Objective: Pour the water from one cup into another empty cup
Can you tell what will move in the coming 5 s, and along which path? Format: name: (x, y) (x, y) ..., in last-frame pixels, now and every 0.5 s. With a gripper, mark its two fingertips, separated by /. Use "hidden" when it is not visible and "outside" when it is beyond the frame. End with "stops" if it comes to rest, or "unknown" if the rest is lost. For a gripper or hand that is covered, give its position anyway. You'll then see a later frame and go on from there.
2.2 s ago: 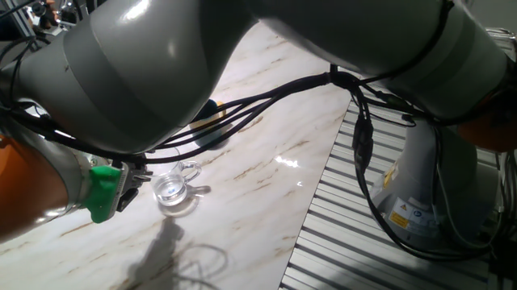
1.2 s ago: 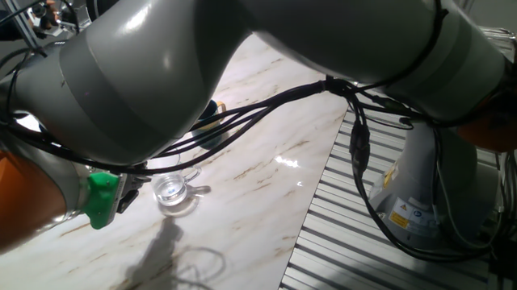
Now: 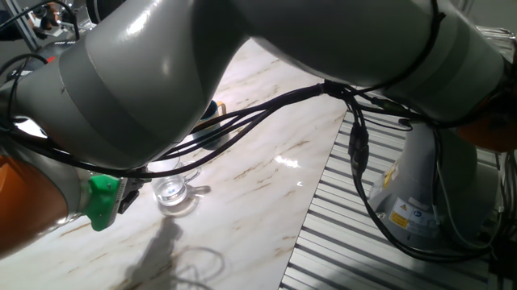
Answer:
clear glass mug: (170, 177) (170, 177) (171, 177) (171, 176) (172, 172) (170, 172) (169, 171) (168, 168) (166, 165) (167, 162) (169, 159)
gripper: (146, 177)/(147, 173) (146, 177)/(147, 173) (146, 177)/(148, 172) (146, 176)/(148, 172) (146, 175)/(147, 173) (145, 172)/(145, 170) (146, 170)/(147, 168) (144, 159)/(145, 158) (144, 158)/(145, 156) (146, 152)/(147, 150) (149, 149)/(150, 147)

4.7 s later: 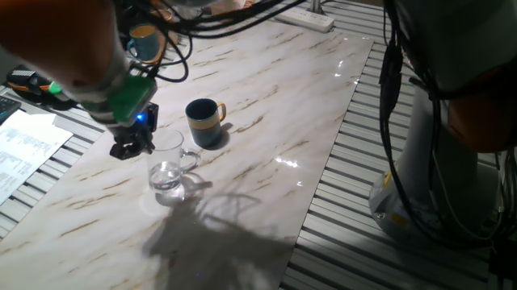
clear glass mug: (167, 161) (170, 158) (173, 154) (175, 149) (176, 146) (177, 145) (178, 142) (180, 139) (182, 137) stops
gripper: (148, 149)/(149, 148) (151, 147)/(152, 146) (154, 139)/(155, 138) (159, 132)/(160, 131) (161, 127)/(162, 126) (163, 126)/(164, 125) (164, 122)/(165, 121) (167, 117)/(168, 116) (170, 116)/(171, 116) (172, 112)/(173, 112) (173, 112)/(174, 111)

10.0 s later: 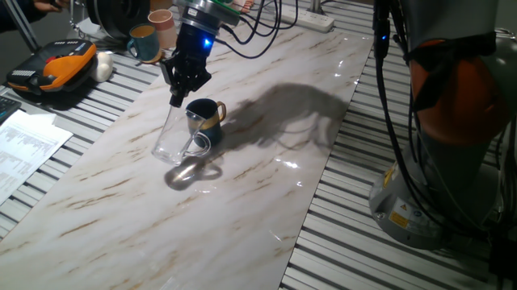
clear glass mug: (179, 133) (178, 130) (179, 130) (179, 130) (175, 129) (174, 125) (172, 122) (171, 119) (170, 117) (169, 116) (167, 115)
gripper: (174, 105)/(175, 105) (174, 102)/(176, 102) (175, 102)/(176, 102) (174, 101)/(175, 102) (172, 99)/(173, 100) (171, 95)/(173, 96) (170, 92)/(171, 92) (168, 88)/(170, 89) (169, 87)/(170, 87) (169, 85)/(170, 86) (167, 81)/(168, 82)

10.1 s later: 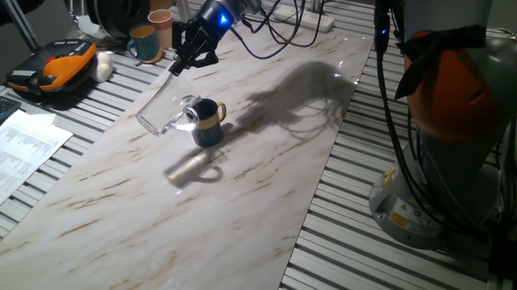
clear glass mug: (168, 106) (169, 105) (169, 105) (169, 104) (168, 103) (168, 102) (167, 101) (166, 100) (166, 98) stops
gripper: (172, 73)/(173, 75) (173, 73)/(174, 74) (173, 73)/(174, 74) (174, 72)/(175, 73) (174, 72)/(175, 73) (173, 71)/(175, 73) (173, 70)/(174, 71) (173, 68)/(174, 69) (173, 66)/(174, 68) stops

